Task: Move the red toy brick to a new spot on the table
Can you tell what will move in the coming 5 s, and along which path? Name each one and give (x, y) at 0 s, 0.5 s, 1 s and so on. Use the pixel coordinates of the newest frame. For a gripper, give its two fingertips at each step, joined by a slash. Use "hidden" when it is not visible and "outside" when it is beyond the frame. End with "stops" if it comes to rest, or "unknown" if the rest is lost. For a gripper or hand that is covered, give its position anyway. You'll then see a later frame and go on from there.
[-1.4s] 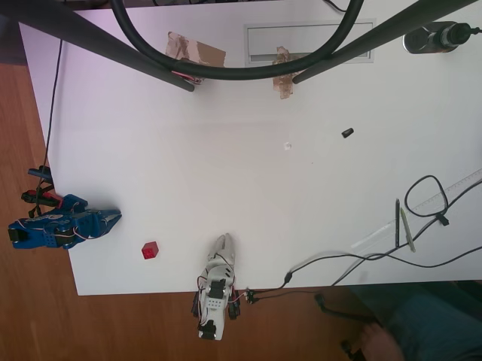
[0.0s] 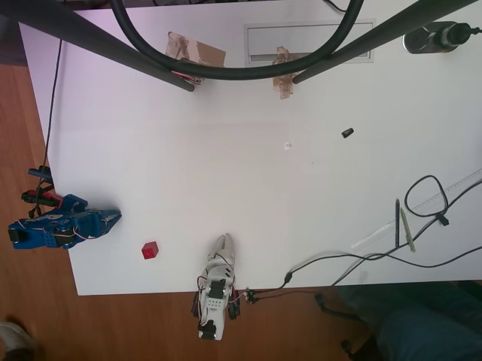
red toy brick: (150, 250) (150, 250) (150, 250) (150, 250) (150, 250) (151, 250) (154, 249) (174, 242) (188, 227) (191, 218) (193, 211)
gripper: (122, 213)/(122, 213) (122, 213)/(122, 213) (127, 221)/(127, 221) (149, 246)/(149, 243) (153, 264)/(153, 246) (156, 263)/(157, 248) (155, 255)/(156, 247) (180, 248)/(181, 240) (193, 234)/(194, 226) (196, 212)/(197, 205) (199, 206)/(202, 199)

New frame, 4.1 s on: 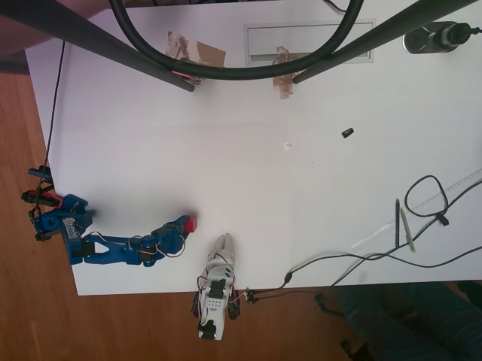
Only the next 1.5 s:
red toy brick: (190, 224) (192, 217) (193, 210) (195, 202)
gripper: (194, 229)/(195, 221) (198, 210)/(200, 203) (199, 206)/(202, 199) (171, 229)/(173, 223)

